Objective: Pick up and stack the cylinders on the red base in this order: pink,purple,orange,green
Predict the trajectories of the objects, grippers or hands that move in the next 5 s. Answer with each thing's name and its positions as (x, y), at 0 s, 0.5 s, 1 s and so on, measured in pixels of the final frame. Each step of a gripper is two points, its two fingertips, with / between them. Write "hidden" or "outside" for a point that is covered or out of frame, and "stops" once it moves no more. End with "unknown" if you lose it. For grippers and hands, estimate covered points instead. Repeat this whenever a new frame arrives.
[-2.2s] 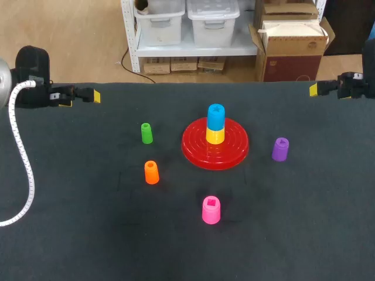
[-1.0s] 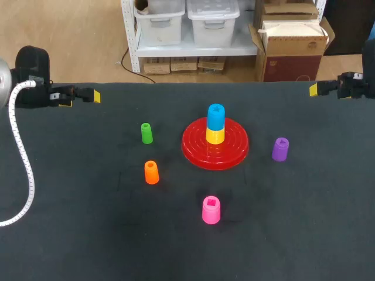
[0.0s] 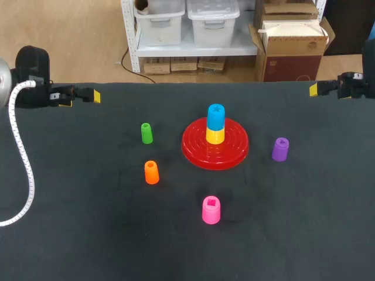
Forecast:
robot's left gripper: (71, 104)/(97, 101) (77, 96)/(103, 101) (77, 91)/(92, 111) (83, 96)/(83, 124) (83, 97)/(80, 123) (83, 95)/(80, 119) stops
robot's right gripper: (312, 93)/(339, 95) (312, 93)/(339, 95) (312, 93)/(339, 95) (312, 93)/(339, 95) (312, 93)/(339, 95) (312, 93)/(339, 95) (312, 93)/(339, 95) (258, 114)/(284, 104) (205, 154)/(235, 141) (195, 173)/(231, 162) (202, 183)/(237, 171)

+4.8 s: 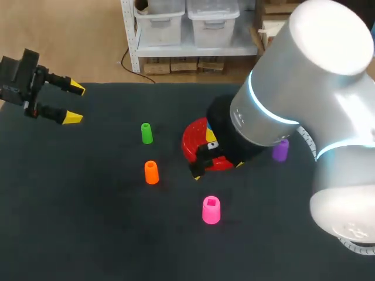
pink cylinder: (212, 210) (212, 210) (212, 210) (212, 210) (212, 210) (212, 192) (214, 162) (216, 131) (217, 101) (217, 98) (217, 102)
robot's right gripper: (197, 175)/(233, 164) (191, 204)/(226, 189) (189, 212)/(226, 198) (191, 210)/(228, 200) (199, 205)/(226, 199) (200, 207)/(227, 201) (208, 197)/(224, 193) (231, 113)/(245, 107) (216, 92)/(227, 86) (212, 96)/(224, 90) (213, 102)/(224, 96)

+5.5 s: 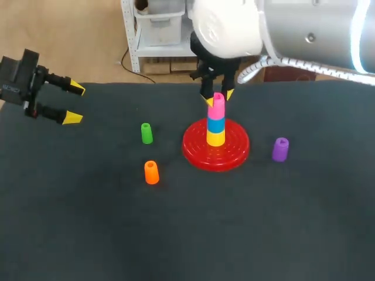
purple cylinder: (281, 149) (281, 149) (281, 149) (281, 149) (281, 149) (281, 149) (274, 132) (265, 110) (257, 88) (230, 83) (218, 86)
robot's right gripper: (212, 105)/(224, 99) (208, 98)/(238, 81) (238, 110)/(259, 86) (286, 141)/(306, 119) (290, 147)/(305, 125) (281, 151)/(294, 132) (283, 144)/(289, 135) (285, 135)/(289, 128) (266, 81)/(267, 71) (230, 78)/(230, 68) (218, 81)/(218, 73)

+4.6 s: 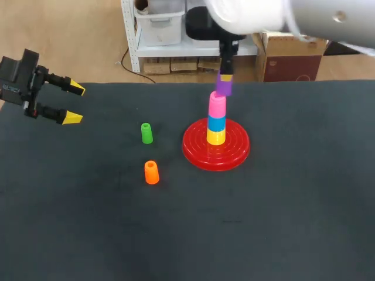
purple cylinder: (224, 83) (218, 86) (218, 89) (219, 91) (218, 90) hidden hidden hidden hidden hidden hidden
robot's right gripper: (225, 79)/(225, 70) (217, 81)/(217, 73) (220, 83)/(220, 75) (217, 88)/(218, 80) (193, 105)/(190, 80) (168, 156)/(166, 128) (172, 160)/(170, 130) (165, 173)/(159, 144) (152, 180)/(148, 152) (153, 178)/(150, 154) (150, 173)/(148, 158)

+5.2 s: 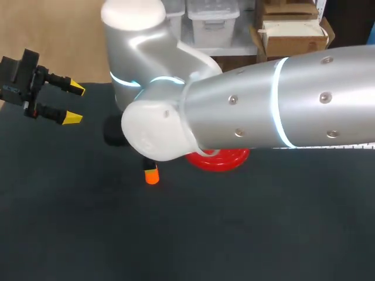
orange cylinder: (152, 172) (167, 127) (193, 88) (214, 68) (217, 70) (219, 74) (219, 73) (219, 73) hidden hidden (219, 73)
robot's right gripper: (149, 171)/(148, 162) (154, 131)/(152, 123) (207, 64)/(206, 56) (214, 63)/(212, 55) (217, 64)/(215, 57) (218, 69)/(217, 62) (208, 69)/(206, 53) (162, 112)/(157, 87) (145, 135)/(141, 112) (147, 139)/(143, 117) (145, 136)/(143, 121)

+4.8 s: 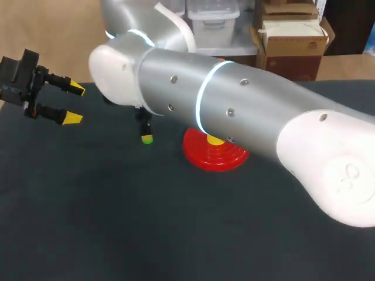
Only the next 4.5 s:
green cylinder: (146, 133) (146, 133) (146, 133) (152, 112) (167, 61) (188, 58) (209, 54) (226, 52) (225, 55) (223, 50)
robot's right gripper: (146, 138)/(143, 118) (146, 135)/(144, 120) (147, 134)/(146, 119) (145, 118)/(144, 111) (171, 52)/(171, 45) (224, 31)/(225, 25) (224, 45)/(225, 39) (228, 45)/(228, 37) (227, 50)/(227, 42) (222, 46)/(222, 39)

